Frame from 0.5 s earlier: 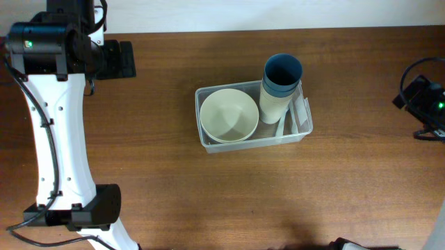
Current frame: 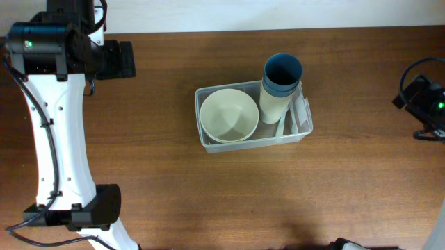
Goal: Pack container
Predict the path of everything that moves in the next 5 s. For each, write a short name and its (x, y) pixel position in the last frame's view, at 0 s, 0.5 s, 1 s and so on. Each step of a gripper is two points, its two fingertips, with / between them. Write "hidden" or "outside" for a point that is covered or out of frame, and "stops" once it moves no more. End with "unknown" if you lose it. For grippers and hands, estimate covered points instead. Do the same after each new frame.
robot's left gripper: (82, 69)/(128, 66) (82, 69)/(128, 66) (82, 70)/(128, 66) (82, 70)/(128, 66) (83, 70)/(128, 66) (83, 70)/(128, 66) (83, 70)/(128, 66) (83, 70)/(128, 66) (83, 70)/(128, 66) (87, 32)/(134, 29) (101, 75)/(146, 79)
robot's right gripper: (402, 95)/(436, 123) (402, 95)/(436, 123) (363, 91)/(403, 111) (360, 96)/(403, 109) (337, 160)/(377, 166) (318, 175)/(354, 180) (313, 179)/(347, 183) stops

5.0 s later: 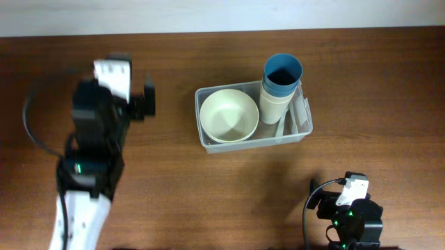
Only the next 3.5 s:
robot's left gripper: (101, 75)/(146, 79) (110, 138)/(151, 140) (116, 153)/(155, 155) (116, 158)/(155, 159) stops

